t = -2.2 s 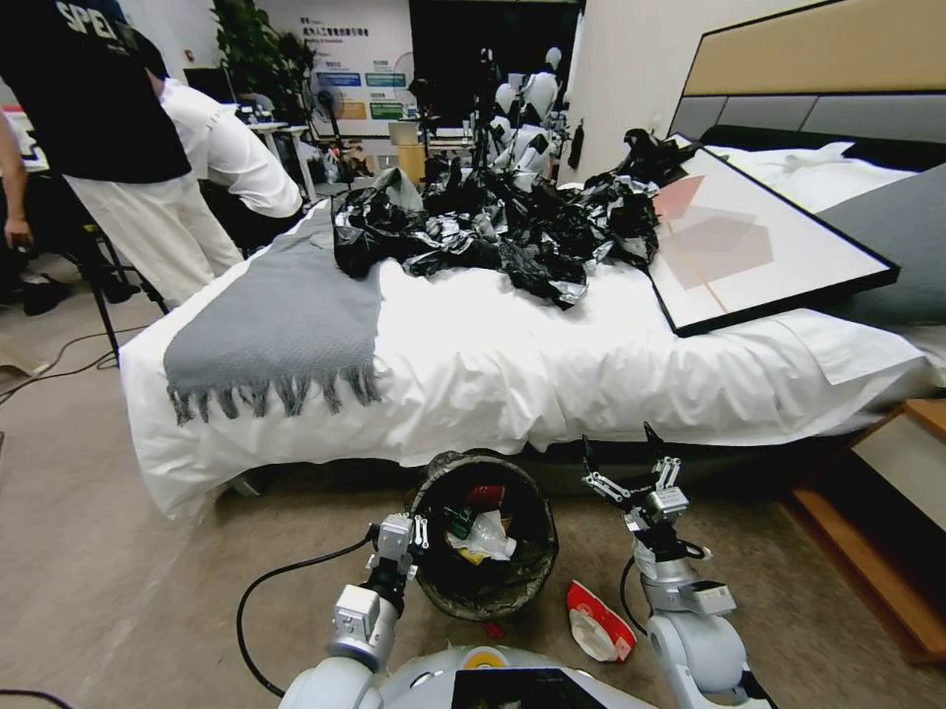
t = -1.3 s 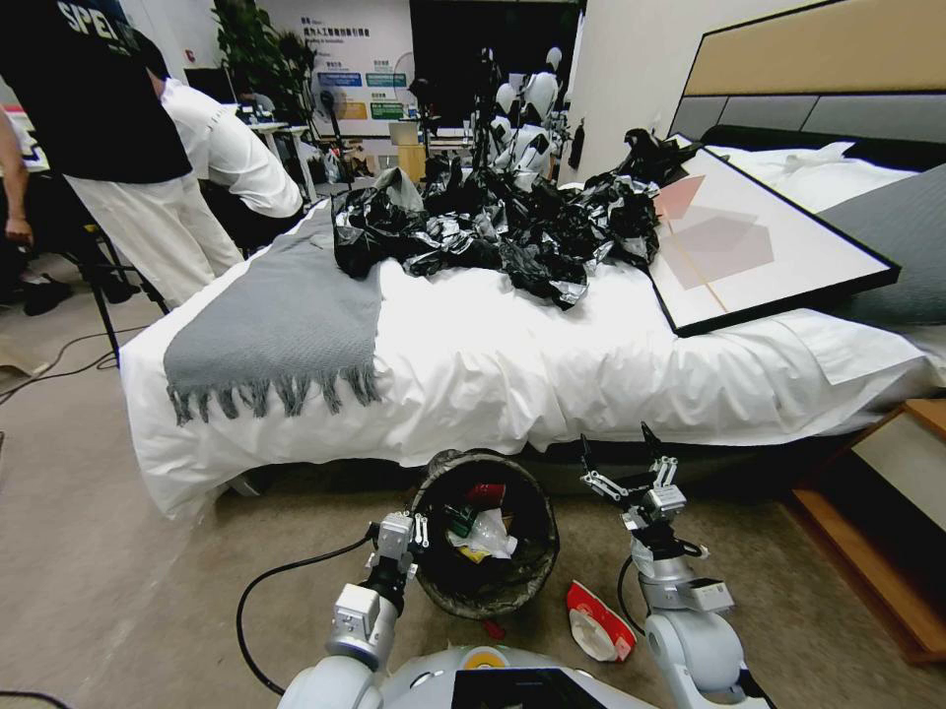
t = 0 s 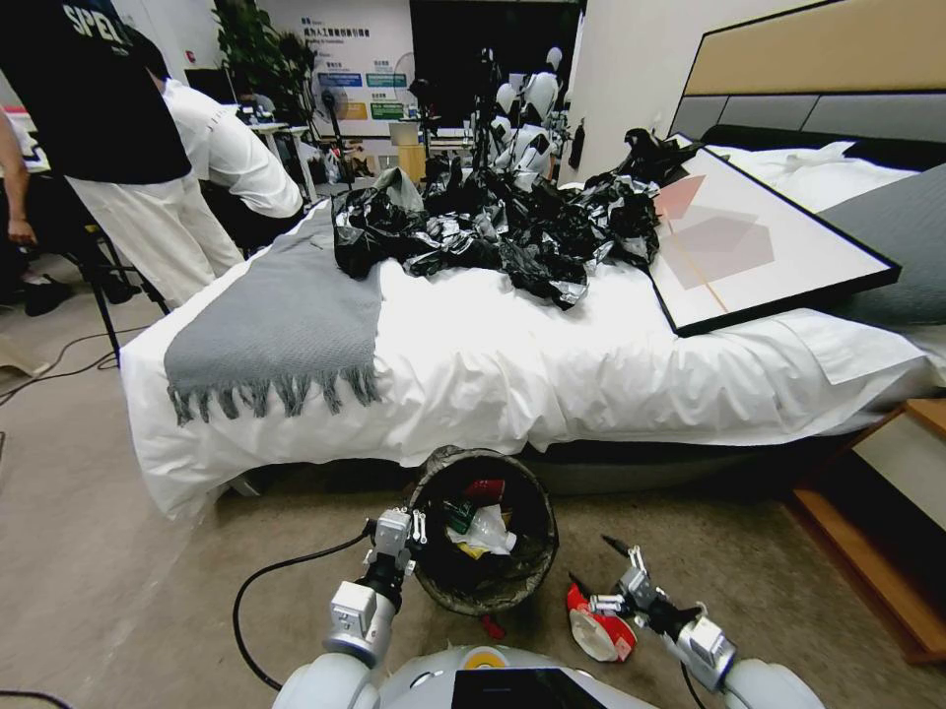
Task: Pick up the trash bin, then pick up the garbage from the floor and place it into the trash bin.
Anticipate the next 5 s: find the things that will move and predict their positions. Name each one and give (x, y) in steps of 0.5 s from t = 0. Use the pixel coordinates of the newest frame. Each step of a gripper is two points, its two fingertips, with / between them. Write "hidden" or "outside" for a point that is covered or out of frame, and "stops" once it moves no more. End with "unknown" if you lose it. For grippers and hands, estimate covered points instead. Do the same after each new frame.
crushed red and white paper cup: (599, 623) (599, 623) (599, 623) (599, 623) (599, 622) (599, 610) (599, 606) (596, 532) (593, 459) (555, 442) (493, 493)
robot's right gripper: (602, 534)/(569, 570) (600, 583)/(581, 633) (611, 597)/(594, 646) (613, 607)/(596, 653) (608, 605)/(592, 640) (599, 611)/(593, 624) (598, 613)/(598, 613) (595, 548)/(595, 549) (621, 443)/(621, 443) (537, 459)/(537, 460) (490, 511)/(490, 511)

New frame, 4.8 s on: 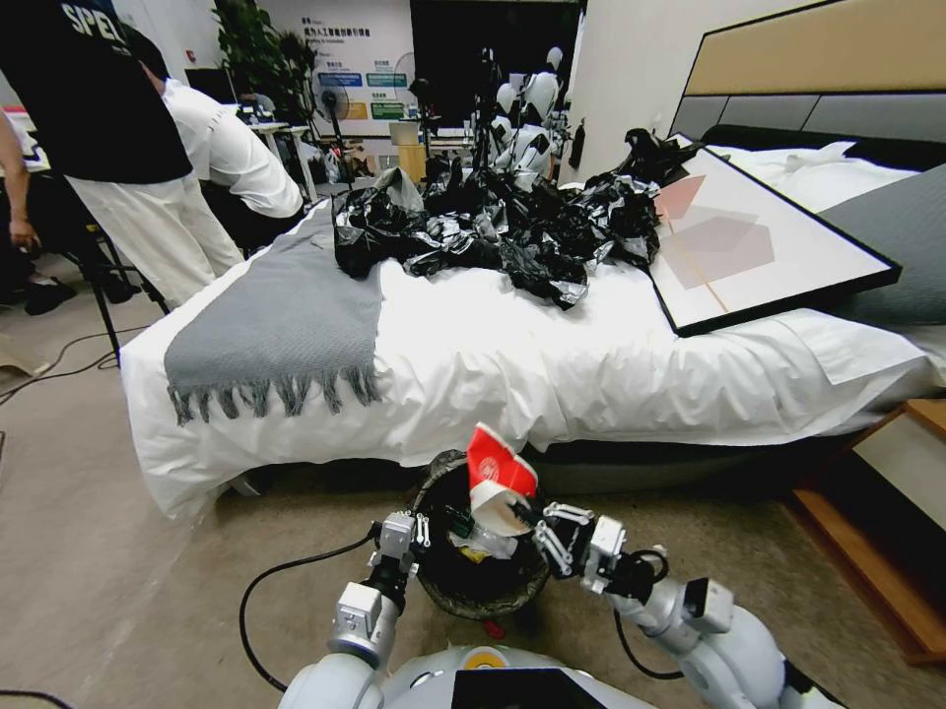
crushed red and white paper cup: (500, 482) (482, 510) (485, 517) (475, 540) (473, 545) stops
small red wrapper: (491, 625) (491, 625) (491, 625) (491, 625) (491, 625) (491, 625) (491, 625) (502, 628) (519, 633) (537, 639) (542, 628)
robot's right gripper: (500, 499)/(500, 499) (484, 521)/(484, 522) (486, 526)/(482, 533) (496, 526)/(475, 561) (508, 522)/(479, 574) (565, 440)/(515, 480) (636, 437)/(577, 456) (647, 441)/(588, 456) stops

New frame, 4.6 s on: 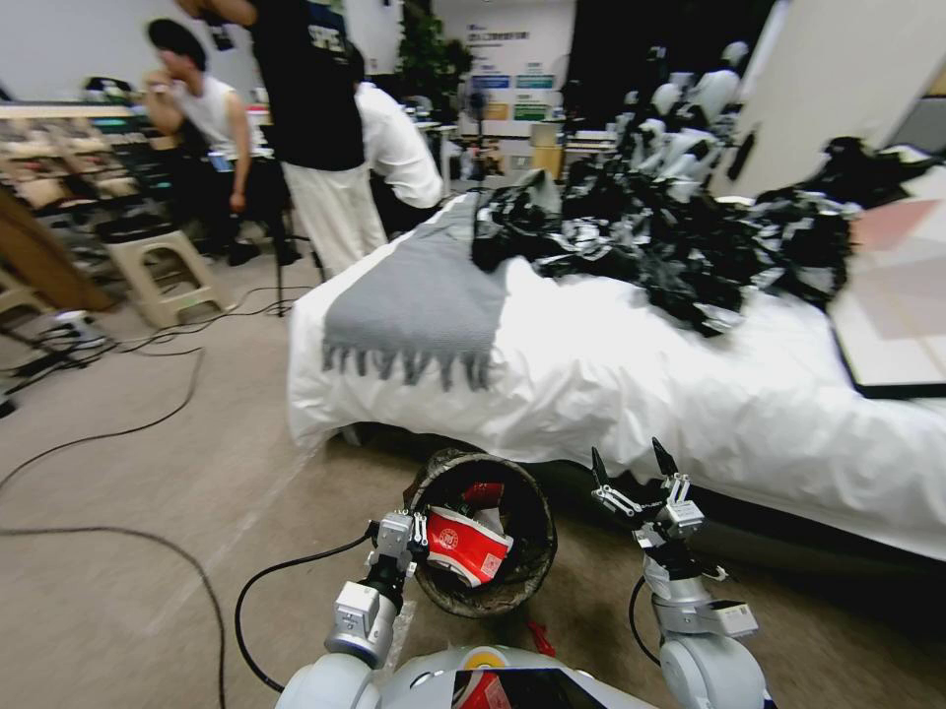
black-lined trash bin: (482, 533) (482, 533) (482, 532) (482, 532) (479, 529) (474, 523) stops
crushed red and white paper cup: (466, 546) (466, 546) (466, 545) (466, 545) (464, 543) (459, 536) stops
small red wrapper: (541, 640) (543, 625) (544, 610) (544, 589) stops
robot's left gripper: (425, 490)/(425, 490) (425, 490)/(425, 490) (424, 490)/(425, 490) (424, 489)/(425, 489) (423, 488)/(423, 488) (415, 481)/(415, 481) stops
robot's right gripper: (651, 440)/(592, 450) (649, 439)/(591, 449) (647, 440)/(589, 450) (648, 440)/(591, 450) (648, 439)/(590, 450) (628, 453)/(576, 466) (605, 497)/(564, 515) (584, 540)/(550, 561) (564, 558)/(534, 584) (555, 571)/(526, 598) (556, 577)/(528, 602)

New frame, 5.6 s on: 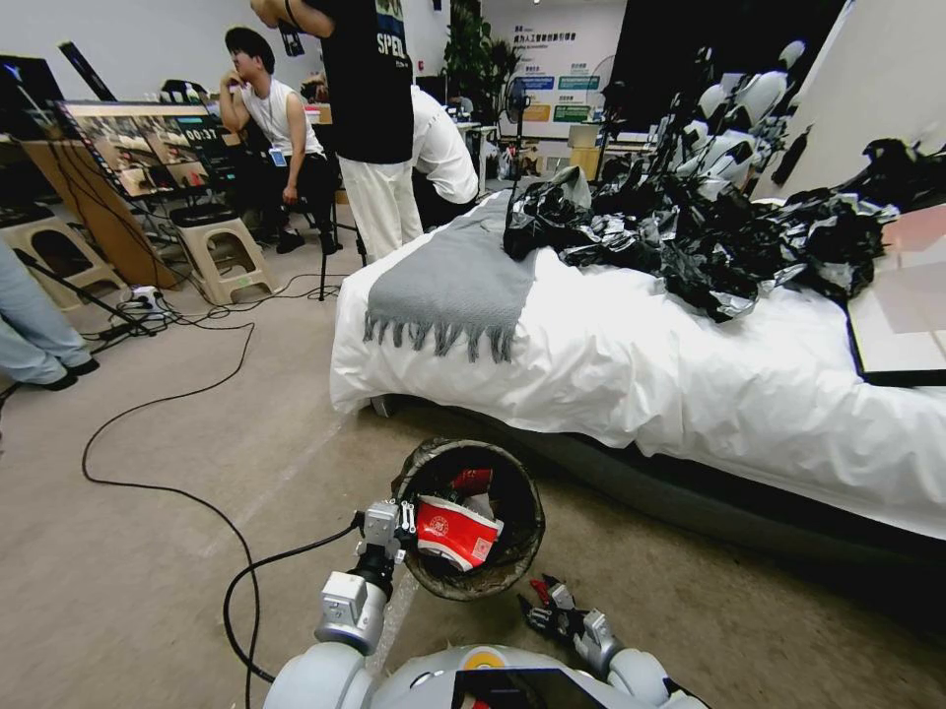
small red wrapper: (541, 594) (545, 596) (550, 598) (556, 571) (540, 540) (517, 507) (496, 485) (480, 501) (485, 495) hidden hidden
robot's right gripper: (542, 582)/(520, 601) (543, 592)/(537, 598) (545, 597)/(545, 597) (549, 570)/(549, 570) (557, 452)/(557, 452) (533, 401)/(533, 401) (478, 484)/(478, 484) (472, 492)/(472, 492) (482, 480)/(471, 494) (497, 468)/(467, 505) (507, 442)/(465, 489)

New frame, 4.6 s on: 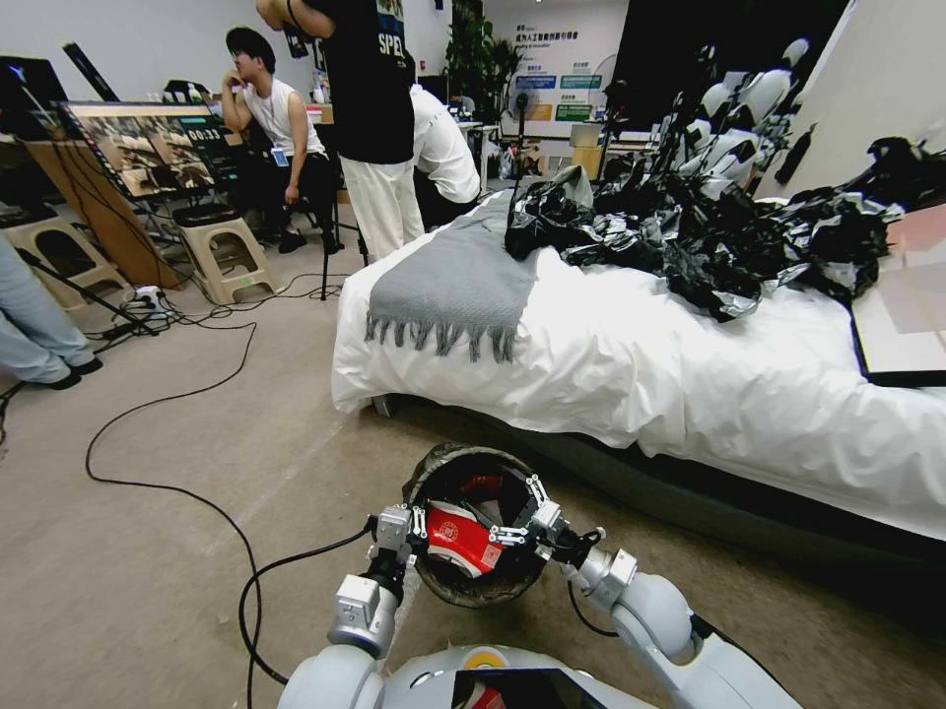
robot's right gripper: (500, 467)/(467, 509) (524, 423)/(476, 467) (636, 417)/(572, 429) (644, 436)/(582, 444) (643, 438)/(582, 445) (644, 436)/(582, 444) (643, 435)/(581, 443) (642, 435)/(581, 443) (641, 435)/(580, 444) stops

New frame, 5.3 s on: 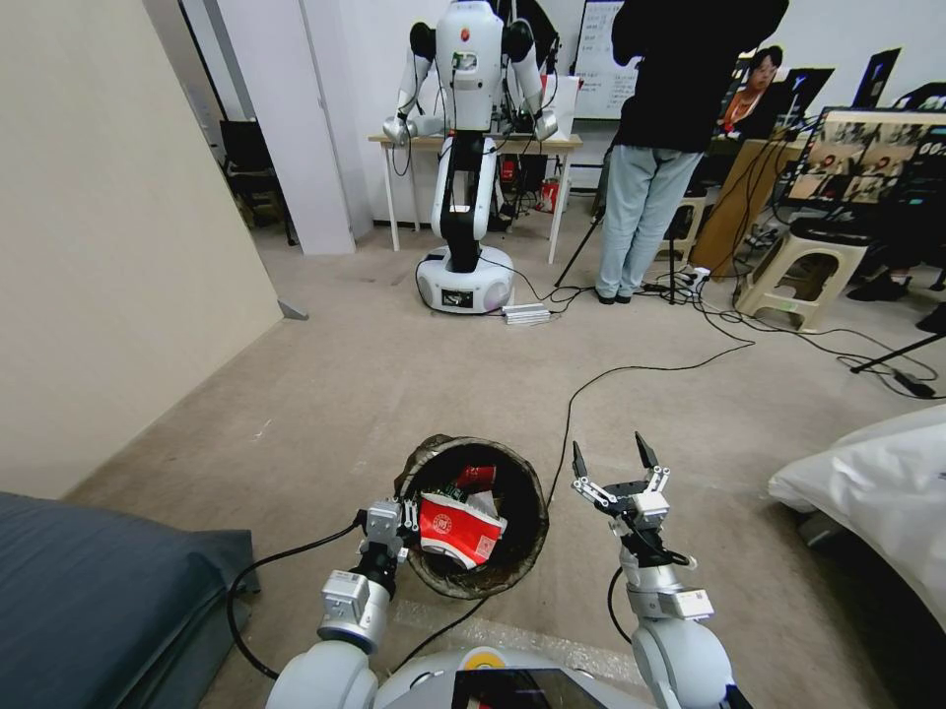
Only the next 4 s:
black-lined trash bin: (473, 517) (467, 514) (441, 507) (427, 511) (417, 517) (417, 520) (424, 520) (428, 514) (432, 510)
crushed red and white paper cup: (460, 530) (455, 529) (437, 528) (427, 532) (420, 538) (421, 540) (427, 538) (432, 532) (433, 528)
robot's left gripper: (414, 477)/(415, 478) (407, 479)/(408, 479) (386, 483)/(386, 483) (369, 495)/(370, 495) (368, 519)/(369, 519) (378, 530)/(378, 529) (385, 531)/(394, 528) (376, 529)/(406, 517) (368, 522)/(408, 507)
robot's right gripper: (633, 435)/(573, 445) (633, 436)/(573, 446) (633, 438)/(572, 447) (627, 438)/(567, 448) (622, 439)/(563, 449) (619, 441)/(560, 451) (615, 442)/(557, 453) (610, 443)/(552, 456) (604, 444)/(546, 458)

